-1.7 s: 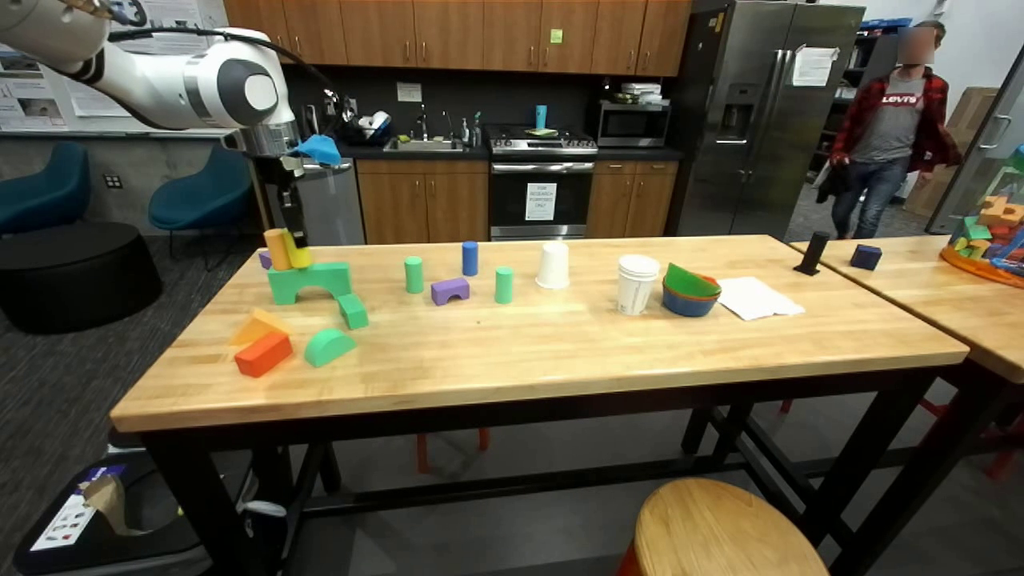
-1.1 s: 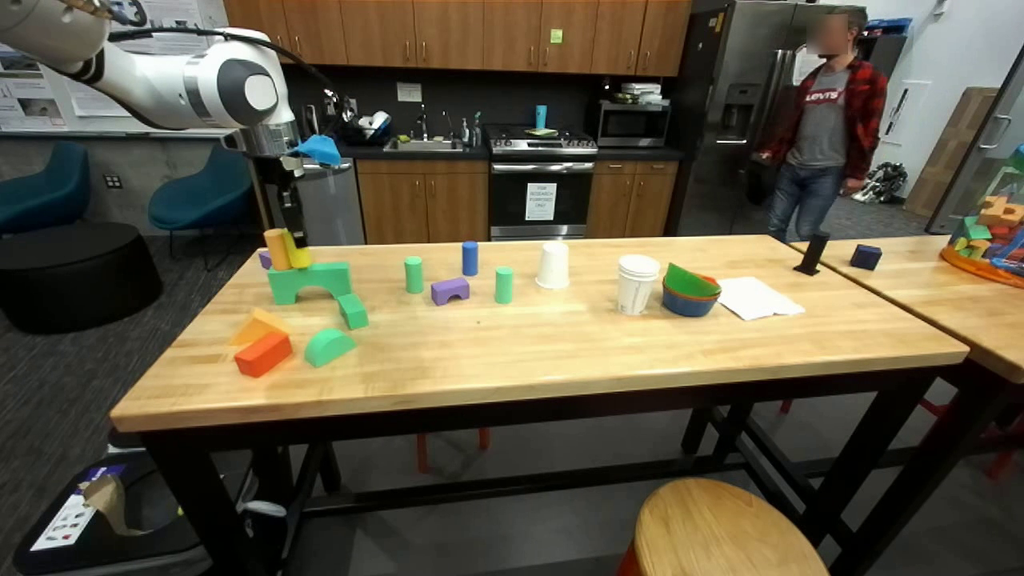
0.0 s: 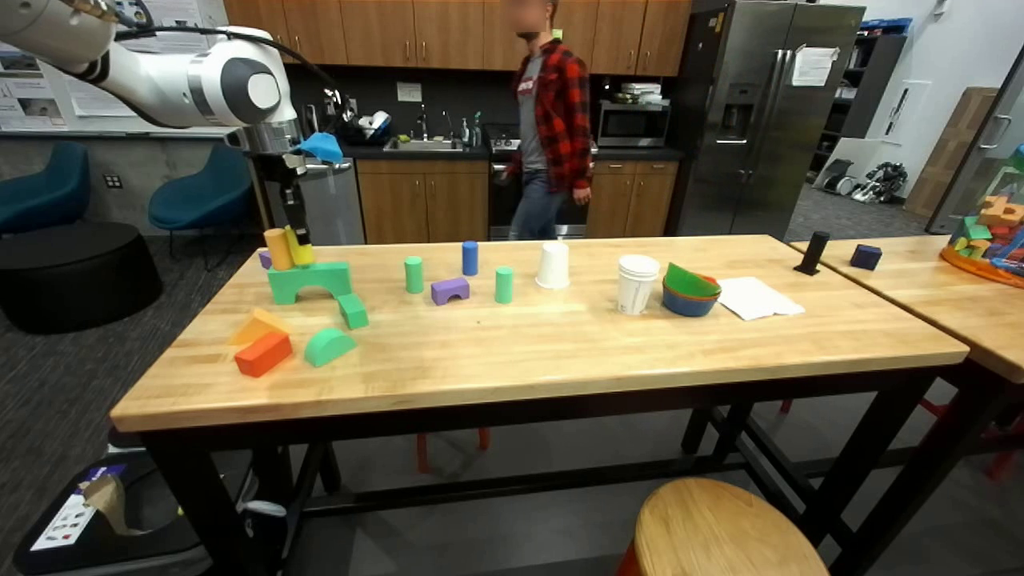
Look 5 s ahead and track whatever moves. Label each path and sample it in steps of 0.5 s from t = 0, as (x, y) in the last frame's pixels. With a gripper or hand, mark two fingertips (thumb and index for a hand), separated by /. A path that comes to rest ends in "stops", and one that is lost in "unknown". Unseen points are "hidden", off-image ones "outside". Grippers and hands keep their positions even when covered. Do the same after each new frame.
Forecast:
human hand on the right: (574, 200)/(579, 205) outside (221, 219)/(214, 227) outside outside outside outside outside outside outside outside

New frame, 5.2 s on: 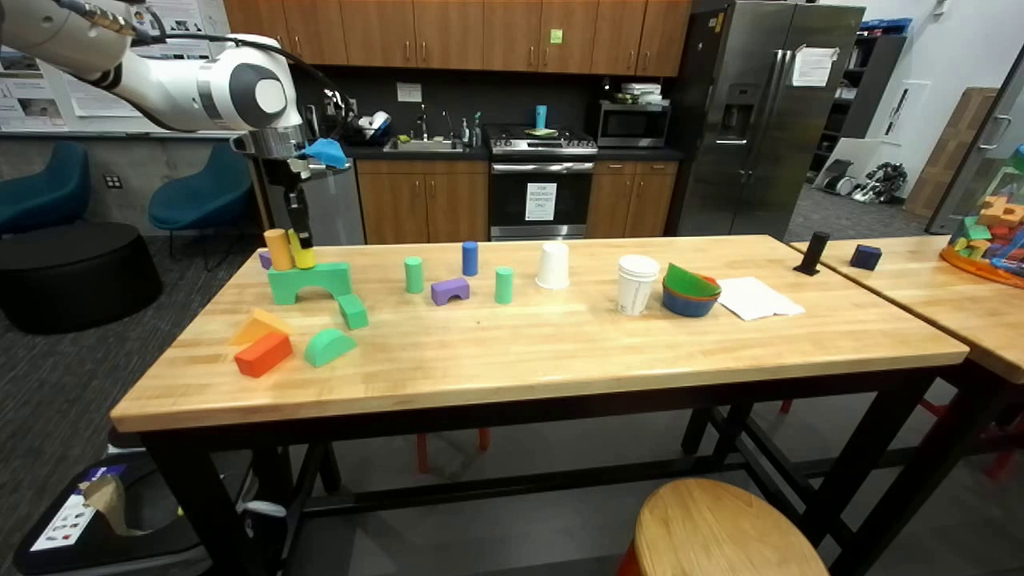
gripper: (309, 240)/(310, 247) (309, 240)/(310, 247) (309, 240)/(310, 247) (308, 240)/(309, 253) (308, 238)/(309, 253) (307, 229)/(308, 245) (276, 164)/(288, 177) (295, 167)/(306, 181) (347, 187)/(343, 206) (344, 188)/(338, 208) (344, 191)/(319, 212)

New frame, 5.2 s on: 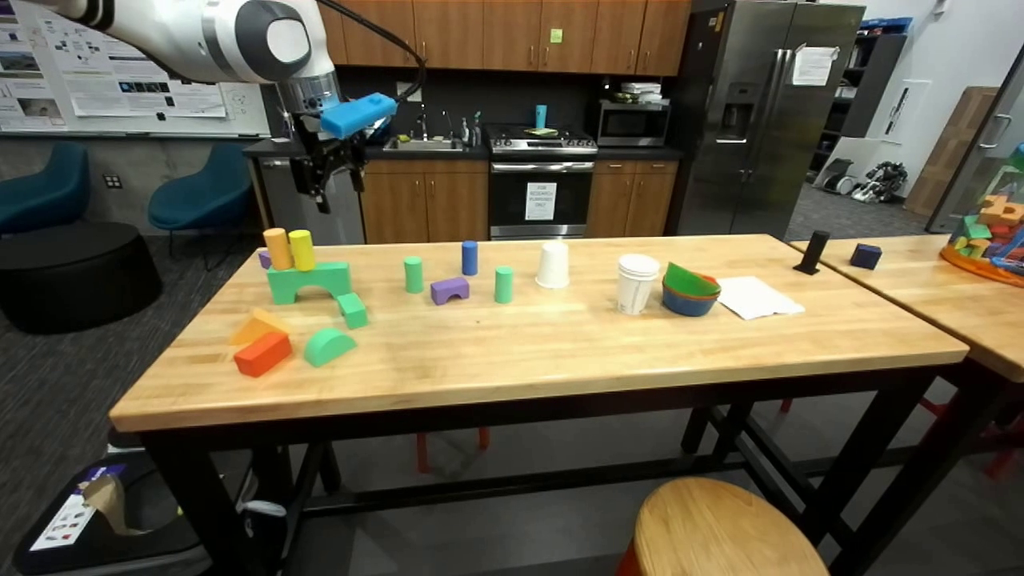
gripper: (358, 193)/(328, 213) (363, 197)/(331, 216) (369, 204)/(326, 219) (379, 206)/(333, 215) (382, 202)/(337, 209) (384, 204)/(342, 205) (380, 210)/(337, 212) (383, 222)/(338, 228) (376, 234)/(329, 242) (373, 224)/(324, 237) (359, 238)/(307, 250)

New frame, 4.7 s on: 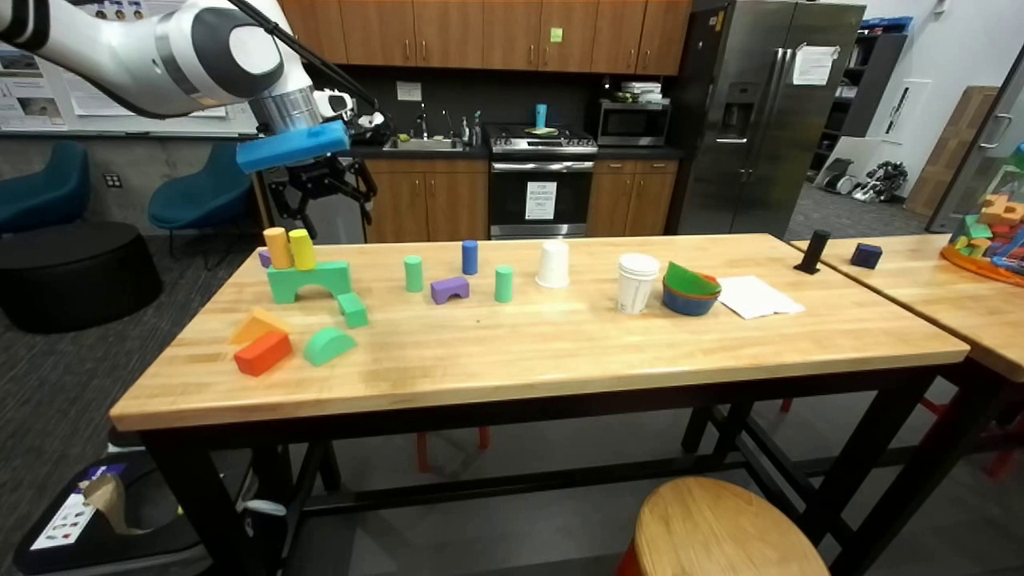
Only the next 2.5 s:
gripper: (369, 226)/(319, 239) (356, 240)/(303, 250) (338, 253)/(285, 256) (333, 256)/(280, 259) (328, 270)/(272, 274) (311, 284)/(249, 292)

